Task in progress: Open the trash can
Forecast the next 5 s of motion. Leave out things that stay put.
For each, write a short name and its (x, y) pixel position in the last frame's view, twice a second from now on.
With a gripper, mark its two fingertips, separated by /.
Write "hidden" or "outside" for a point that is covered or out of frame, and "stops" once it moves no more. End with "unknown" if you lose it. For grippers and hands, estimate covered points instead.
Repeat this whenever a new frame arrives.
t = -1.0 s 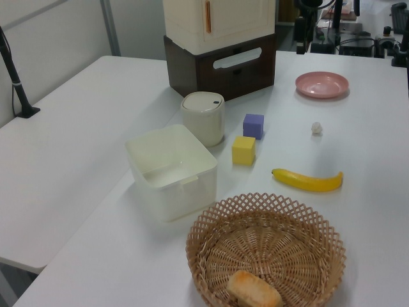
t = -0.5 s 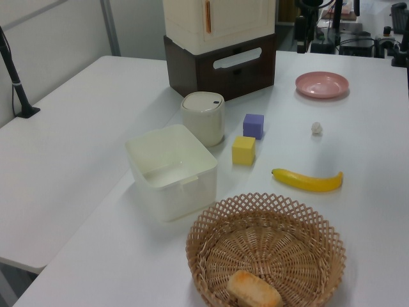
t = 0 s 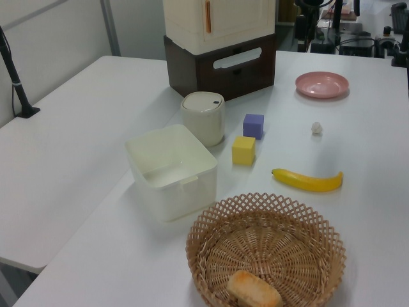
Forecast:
gripper: (310, 39)/(302, 52) (311, 39)/(302, 51) (311, 39)/(302, 51) (310, 39)/(302, 51) (310, 39)/(302, 51) (310, 40)/(302, 51) (306, 48)/(305, 51) (305, 50)/(305, 50) (280, 51)/(280, 51) (245, 59)/(245, 60) (226, 74)/(226, 74)

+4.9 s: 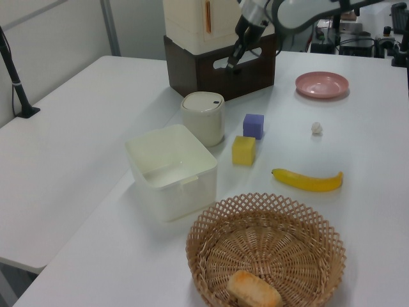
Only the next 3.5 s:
gripper: (228, 71)/(228, 71) (214, 82)/(214, 82) (207, 97)/(207, 98) (208, 100)/(208, 100) (207, 97)/(207, 97) (211, 71)/(210, 71) (243, 53)/(243, 53) (293, 45)/(293, 45)

